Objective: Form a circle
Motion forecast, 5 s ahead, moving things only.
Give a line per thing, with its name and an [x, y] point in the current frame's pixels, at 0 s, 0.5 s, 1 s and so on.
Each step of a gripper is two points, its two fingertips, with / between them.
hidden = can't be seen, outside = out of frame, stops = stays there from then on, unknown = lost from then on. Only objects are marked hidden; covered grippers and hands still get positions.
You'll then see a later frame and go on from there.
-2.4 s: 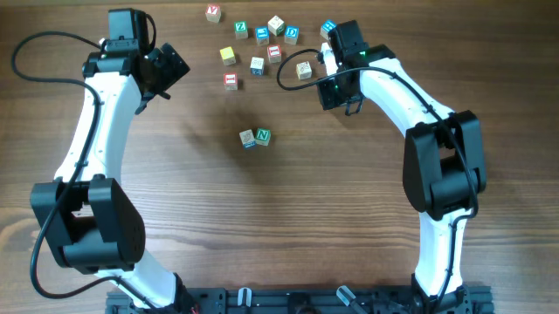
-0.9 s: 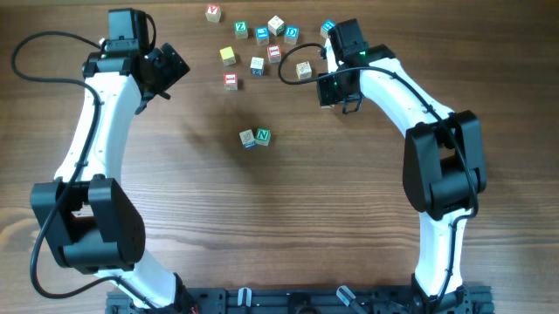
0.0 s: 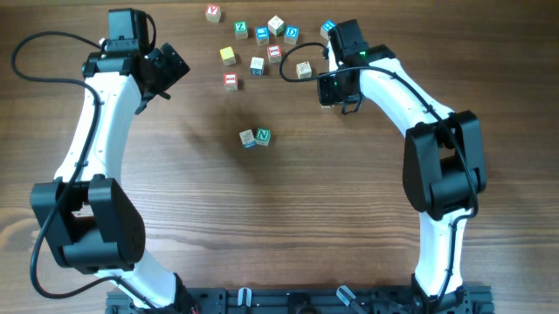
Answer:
robot's right gripper: [323, 97]/[335, 96] [310, 99]/[322, 98] [318, 83]/[349, 80] [319, 98]/[337, 96] [319, 98]/[337, 96] [321, 98]/[336, 96] [325, 93]/[340, 91] [319, 94]/[339, 91] [323, 100]/[337, 98] stops

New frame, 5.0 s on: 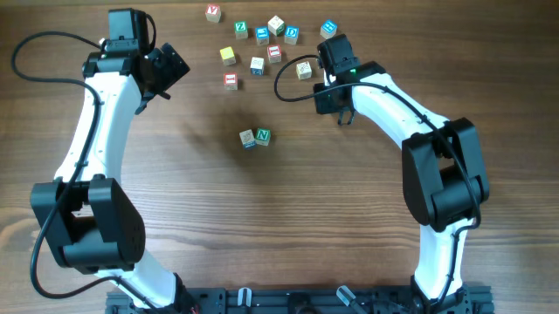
robot's right gripper: [324, 101]/[336, 99] [324, 89]/[334, 87] [289, 149]/[299, 145] [274, 163]/[283, 158] [272, 155]/[281, 150] [269, 153]/[281, 147] [264, 157]/[286, 146] [262, 154]/[283, 140] [266, 153]/[281, 142] [270, 155]/[280, 147] [271, 155]/[280, 150]

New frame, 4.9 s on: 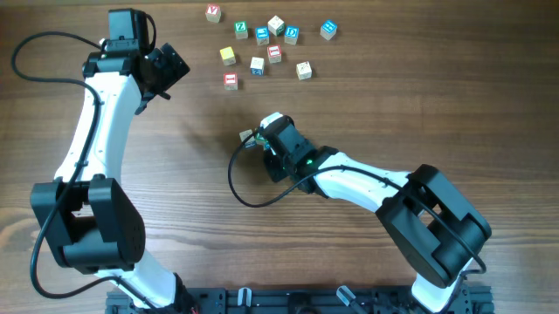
robot's right gripper: [271, 155]/[280, 150] [268, 159]/[283, 153] [274, 138]/[284, 134] [311, 109]/[312, 109] [284, 158]/[284, 158] [278, 165]/[278, 165] [276, 170]/[276, 170] [286, 129]/[290, 130] [265, 137]/[293, 127] [261, 150]/[287, 140] [258, 150]/[282, 143]

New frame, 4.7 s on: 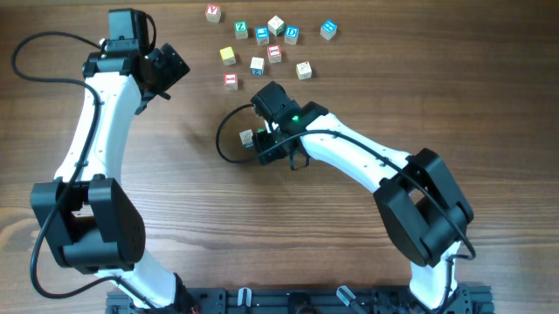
robot's right gripper: [261, 152]/[284, 144] [263, 151]/[281, 146] [252, 146]/[253, 146] [263, 151]/[263, 151] [262, 152]/[262, 152] [288, 118]/[289, 118] [294, 130]/[294, 130] [282, 117]/[286, 119] [284, 133]/[290, 134] [285, 141]/[291, 143] [292, 144]/[295, 144]

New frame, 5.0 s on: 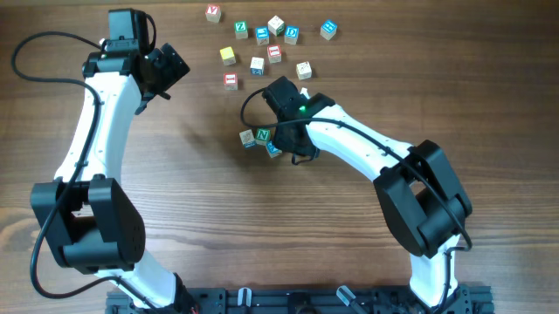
robot's left gripper: [145, 97]/[178, 69] [145, 97]/[178, 69] [145, 97]/[178, 69] [145, 97]/[178, 69] [145, 97]/[178, 69] [145, 97]/[178, 69] [145, 97]/[178, 69] [145, 97]/[178, 69] [145, 97]/[178, 69] [150, 74]/[180, 48] [153, 23]/outside
robot's right gripper: [292, 144]/[295, 145] [286, 142]/[288, 143] [287, 148]/[288, 148] [286, 143]/[288, 144] [283, 146]/[285, 147] [287, 143]/[291, 144] [352, 108]/[357, 111] [394, 82]/[425, 105] [396, 64]/[425, 88] stops

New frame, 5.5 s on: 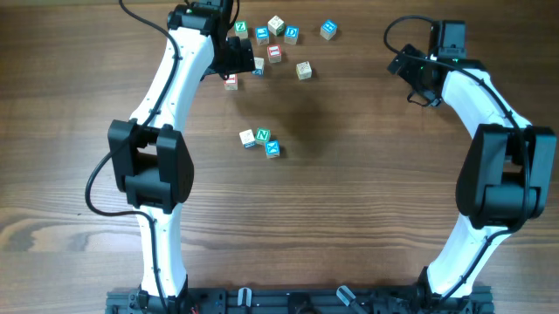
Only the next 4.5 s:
robot's left gripper: [207, 73]/[247, 66] [227, 71]/[241, 69] [224, 75]/[243, 72] [221, 73]/[246, 69] [226, 81]/[238, 79] [226, 82]/[238, 80] [226, 82]/[238, 80] [219, 84]/[228, 83] [188, 103]/[199, 101] [217, 154]/[228, 153]

